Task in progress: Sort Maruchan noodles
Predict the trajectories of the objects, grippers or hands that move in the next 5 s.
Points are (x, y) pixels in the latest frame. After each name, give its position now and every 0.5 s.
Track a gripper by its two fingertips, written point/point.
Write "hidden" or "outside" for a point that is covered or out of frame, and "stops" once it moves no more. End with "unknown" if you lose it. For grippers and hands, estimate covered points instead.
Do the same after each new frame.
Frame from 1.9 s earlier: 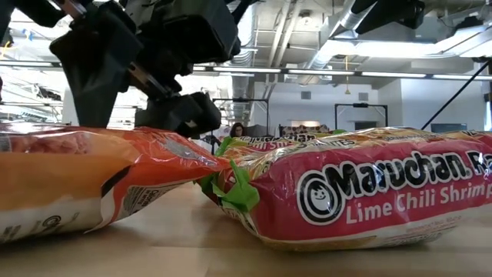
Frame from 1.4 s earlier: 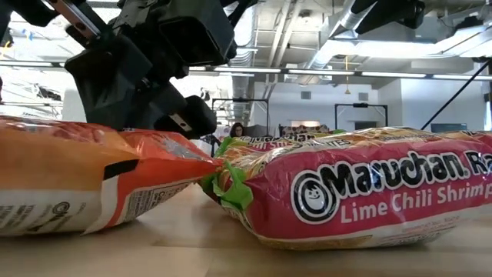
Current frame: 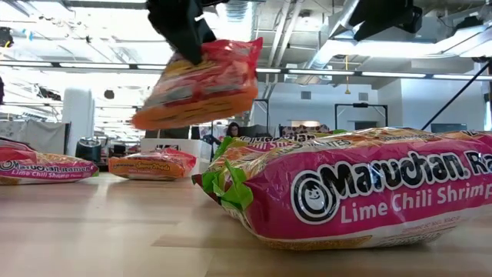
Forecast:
orange Saucy Noods packet: (201, 85) (227, 83) (243, 78) (248, 74) (246, 74) (244, 77) (242, 79) (239, 81) (240, 84) (249, 93) (271, 119)
robot's left gripper: (203, 63)/(203, 63) (233, 77)/(233, 77) (242, 68)/(242, 68) (240, 56)/(240, 56) (240, 57)/(240, 57) (239, 59)/(239, 59) (239, 60)/(239, 60) (238, 62)/(238, 62) (238, 62)/(238, 62) (235, 51)/(237, 51) (230, 38)/(231, 37)
robot's right gripper: (349, 27)/(354, 41) (335, 45)/(343, 55) (322, 61)/(331, 66) (322, 68)/(332, 71) (305, 53)/(314, 58) (294, 42)/(299, 50) (268, 61)/(270, 72) (250, 62)/(251, 72) (246, 68)/(246, 69) (259, 75)/(259, 75) (276, 102)/(277, 102)

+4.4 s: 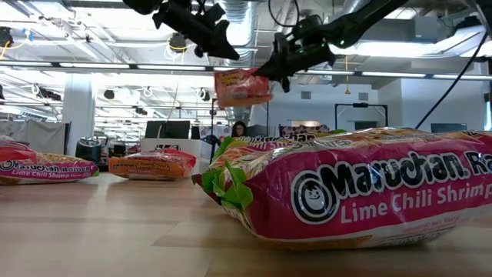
orange Saucy Noods packet: (243, 88) (273, 116) (265, 128) (263, 134) (263, 136) (264, 137) (262, 137) (261, 139) (261, 148) (261, 151) hidden
robot's left gripper: (236, 56)/(237, 56) (230, 38)/(231, 38) (229, 40)/(231, 39) (229, 40)/(230, 39) (229, 40)/(230, 39) (229, 40)/(230, 40) (229, 40)/(230, 39) (229, 40)/(230, 40) (229, 41)/(230, 41) (228, 42)/(230, 41) (224, 45)/(225, 45)
robot's right gripper: (254, 73)/(254, 73) (277, 100)/(277, 100) (270, 117)/(270, 117) (268, 117)/(269, 117) (268, 117)/(271, 118) (270, 121)/(274, 123) (269, 120)/(270, 120) (271, 120)/(271, 120) (268, 133)/(271, 134) (272, 136)/(280, 137) (270, 109)/(280, 113)

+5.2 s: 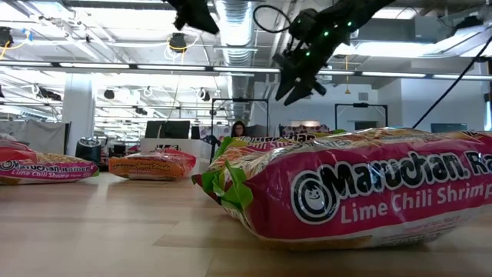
pink Lime Chili Shrimp ramen packet: (281, 155) (281, 155) (281, 155) (281, 155) (281, 155) (280, 157) (278, 166) (273, 154) (265, 127) (264, 98) (277, 77)
pink Lime Chili Shrimp ramen packet: (365, 189) (365, 189) (365, 189) (365, 189) (365, 189) (365, 189) (364, 190) (367, 194) (373, 197) (378, 200) (378, 200)
pink Lime Chili Shrimp ramen packet: (281, 182) (281, 182) (281, 182) (281, 182) (281, 182) (278, 182) (277, 184) (275, 188) (272, 190) stops
robot's left gripper: (216, 31)/(217, 30) (185, 22)/(186, 19) (178, 14)/(179, 1) outside outside outside outside outside outside outside outside
robot's right gripper: (276, 98)/(284, 103) (281, 77)/(288, 87) (279, 40)/(286, 61) (296, 29)/(307, 60) (303, 84)/(312, 111) (294, 134)/(303, 151) (303, 164)/(311, 175) (301, 159)/(302, 159) (283, 111)/(283, 111) (280, 62)/(280, 63) (293, 52)/(293, 52)

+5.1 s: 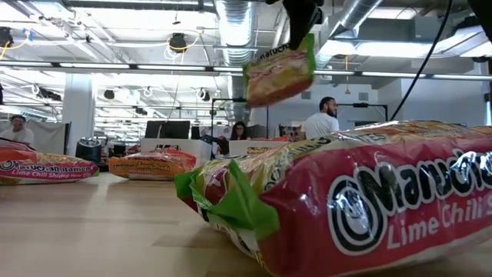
pink Lime Chili Shrimp ramen packet: (279, 73) (317, 75) (351, 112) (346, 135) hidden hidden hidden hidden hidden hidden hidden
robot's left gripper: outside (158, 12)/(157, 2) (164, 23)/(166, 15) (171, 27)/(174, 19) (170, 28)/(173, 21) (170, 28)/(173, 21) (170, 28)/(173, 21) (142, 41)/(145, 32) (129, 22)/(128, 5) (73, 27)/(59, 2) (17, 28)/outside
robot's right gripper: (295, 51)/(295, 51) (327, 56)/(327, 56) (357, 94)/(357, 94) (353, 119)/(353, 119) (348, 130)/(349, 130) (347, 130)/(350, 130) (336, 101)/(340, 101) (333, 94)/(338, 96) (349, 94)/(355, 96) (350, 84)/(357, 90) (354, 72)/(359, 80)

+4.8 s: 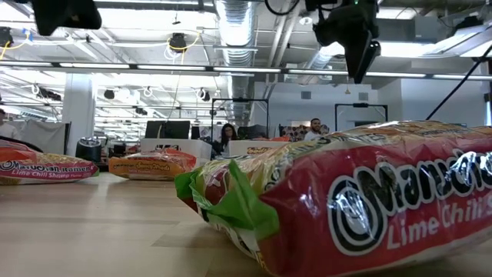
orange Saucy Noods packet: (0, 158) (0, 158) (0, 158) (0, 158) (0, 158) (0, 158) hidden (0, 187) (22, 160) (75, 127) (130, 118)
robot's left gripper: (41, 30)/outside outside outside outside outside outside outside outside outside (86, 87)/(86, 87) (143, 89)/(143, 89)
robot's right gripper: (352, 77)/(357, 84) (359, 66)/(362, 74) (358, 62)/(360, 72) (352, 61)/(355, 71) (351, 61)/(354, 71) (348, 61)/(351, 71) (346, 60)/(349, 71) (341, 60)/(345, 70) (337, 60)/(342, 70) (331, 58)/(336, 69) (323, 40)/(323, 57)

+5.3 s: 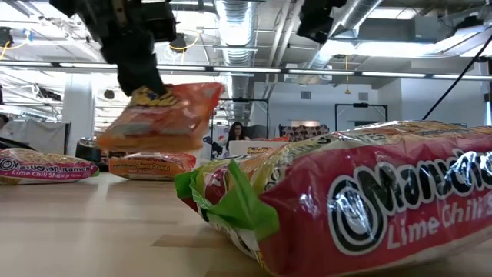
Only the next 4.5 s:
orange Saucy Noods packet: (163, 117) (206, 98) (220, 88) (224, 88) (226, 90) (227, 92) (241, 104) (253, 112) (258, 121) (260, 134)
robot's left gripper: (167, 92)/(167, 92) (203, 76)/(203, 76) (215, 67)/(215, 67) (219, 62)/(219, 62) (220, 63)/(220, 63) (222, 61)/(223, 55) (224, 53)/(227, 43) (222, 56)/(224, 47) (220, 58)/(223, 50) (220, 59)/(222, 51)
robot's right gripper: (304, 11)/(298, 35) (273, 33)/(272, 51) (257, 47)/(257, 64) (241, 54)/(244, 71) (242, 68)/(242, 69) (244, 72)/(244, 72) (254, 87)/(254, 87) (266, 98)/(266, 98) (270, 110)/(270, 111) (268, 121)/(268, 121)

